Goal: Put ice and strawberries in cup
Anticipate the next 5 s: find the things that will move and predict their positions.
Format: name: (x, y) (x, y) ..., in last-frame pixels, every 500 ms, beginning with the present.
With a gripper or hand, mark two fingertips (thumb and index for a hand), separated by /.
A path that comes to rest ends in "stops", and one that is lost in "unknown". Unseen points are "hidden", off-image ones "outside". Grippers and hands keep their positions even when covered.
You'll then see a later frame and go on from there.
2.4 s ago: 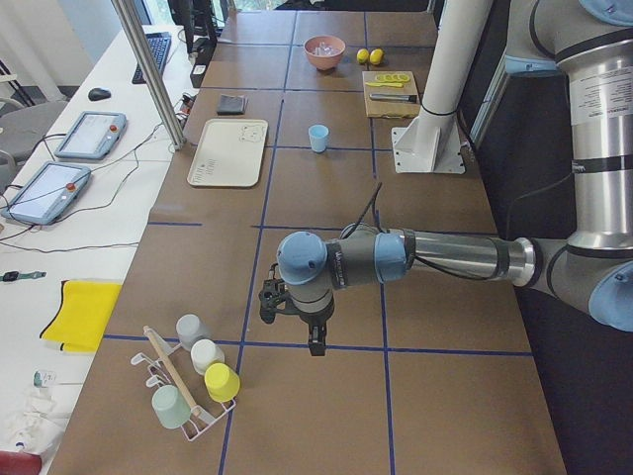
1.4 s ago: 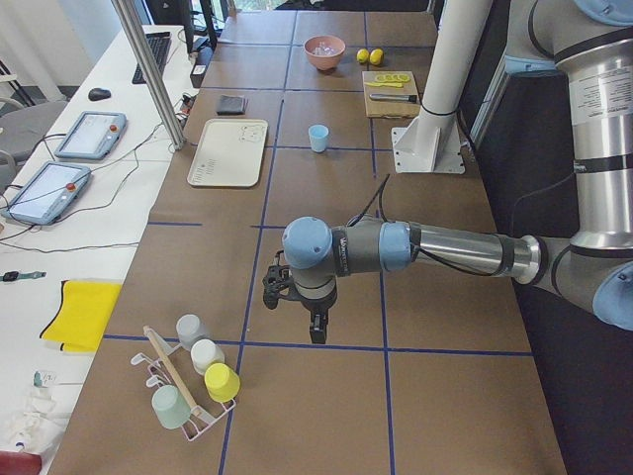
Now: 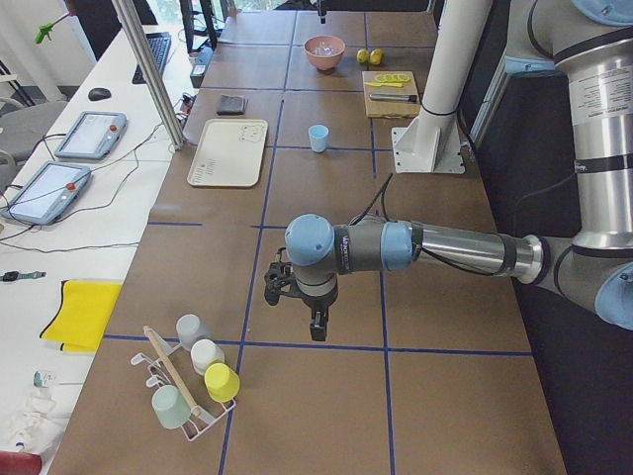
right gripper (far arm): (322, 24)/(322, 21) (324, 33)/(324, 30) (326, 42)/(326, 39) (328, 51)/(328, 48) (329, 53)/(329, 50) (329, 54)/(329, 51) (329, 54)/(329, 51) (329, 54)/(329, 51) (329, 53)/(329, 51) (327, 48)/(327, 46) (325, 44)/(325, 42)
human hand: (71, 13)/(75, 15) (76, 13)/(79, 15) (80, 12)/(84, 15) stops

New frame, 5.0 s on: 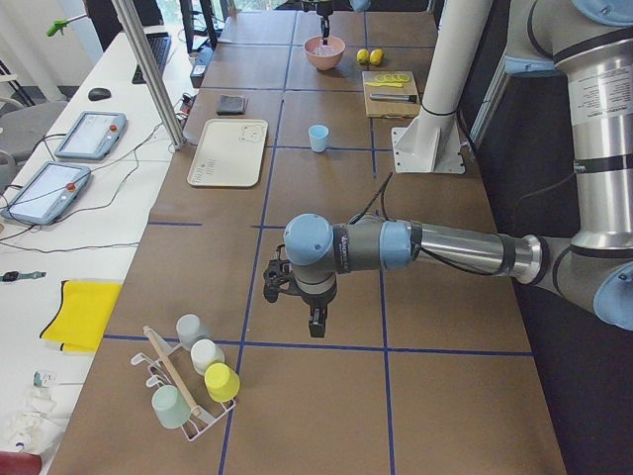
clear ice cube: (325, 43) (323, 68) (321, 94) (319, 115) (318, 119) (317, 123) (316, 126) hidden hidden hidden hidden
right gripper (far arm): (325, 44)/(325, 42) (323, 69)/(323, 67) (321, 95)/(321, 93) (319, 117)/(319, 114) (318, 121)/(318, 117) (316, 124)/(317, 121) (313, 114)/(314, 110) (309, 83)/(309, 80) (311, 65)/(311, 62) (316, 51)/(316, 49) (321, 38)/(321, 35)

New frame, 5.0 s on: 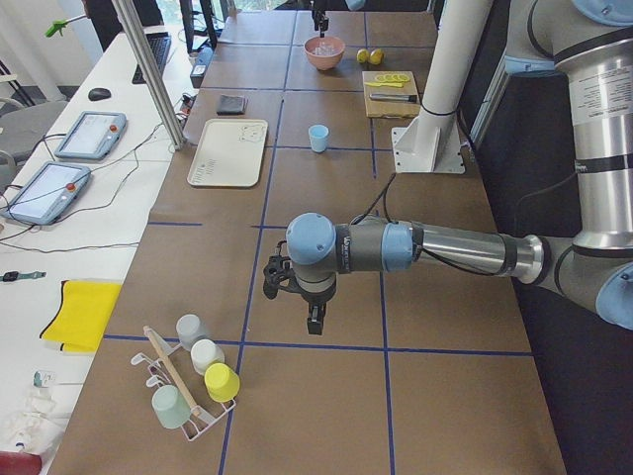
clear ice cube: (322, 47) (322, 47) (322, 47) (322, 47) (322, 47) (322, 47) (317, 45) (311, 41) (313, 69) (316, 96) (318, 120)
right gripper (far arm): (321, 38)/(321, 35) (324, 43)/(324, 40) (325, 45)/(325, 42) (325, 47)/(325, 44) (325, 47)/(325, 45) (323, 47)/(323, 45) (317, 45)/(317, 43) (311, 42)/(311, 40) (313, 70)/(313, 68) (316, 97)/(316, 95) (318, 121)/(318, 118)

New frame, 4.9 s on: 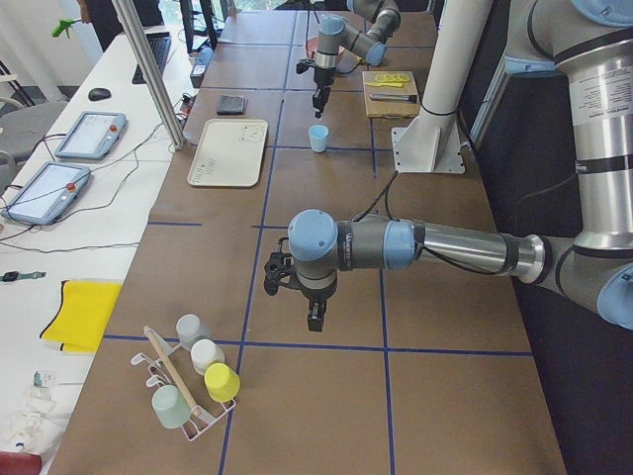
right gripper (far arm): (318, 118)/(318, 116) (318, 129)/(318, 126) (318, 112)/(318, 109) (318, 90)/(318, 88) (318, 74)/(318, 71) (318, 61)/(318, 58) (318, 47)/(318, 44) (318, 49)/(318, 46) (319, 52)/(319, 49) stops

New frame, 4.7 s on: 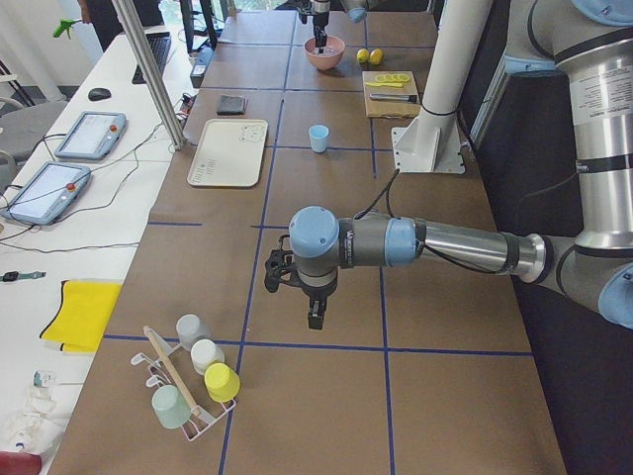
clear ice cube: (319, 52) (319, 52) (315, 46) (313, 48) (315, 76) (316, 104) (318, 123) (318, 127) hidden hidden hidden
left gripper (near arm): (315, 329)/(315, 322) (315, 328)/(315, 322) (315, 328)/(315, 321) (315, 327)/(315, 320) (315, 326)/(315, 319) (315, 324)/(315, 317) (314, 323)/(315, 316) (314, 322)/(315, 315) (311, 311)/(312, 305) (307, 297)/(308, 291) (297, 280)/(297, 273)
right gripper (far arm): (320, 53)/(320, 51) (319, 52)/(319, 50) (315, 47)/(315, 45) (313, 49)/(313, 47) (315, 77)/(315, 75) (316, 105)/(316, 103) (318, 123)/(318, 121) (318, 128)/(318, 125) (312, 103)/(312, 100) (305, 69)/(305, 66) (310, 42)/(310, 39)

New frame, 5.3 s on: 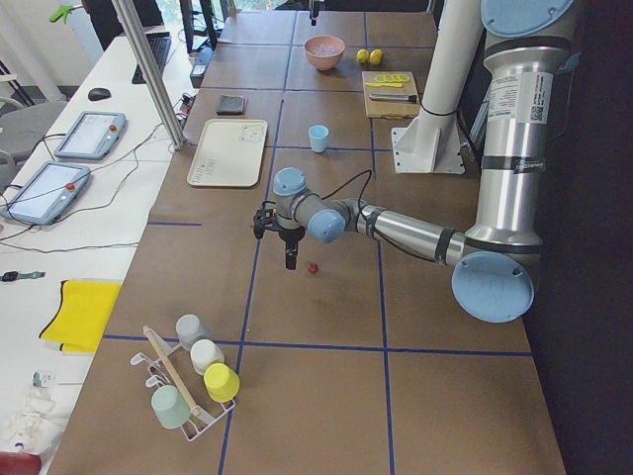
red strawberry: (313, 267) (313, 267) (313, 267) (313, 267) (313, 253) (313, 237) (316, 202) (320, 139) hidden hidden hidden
left gripper (near arm): (291, 269)/(291, 262) (293, 276)/(294, 268) (301, 278)/(302, 270) (310, 280)/(310, 271) (312, 262)/(312, 255) (313, 243)/(313, 238) (316, 204)/(316, 201) (320, 141)/(320, 138) (320, 128)/(320, 124) (318, 131)/(318, 127) (316, 134)/(316, 129)

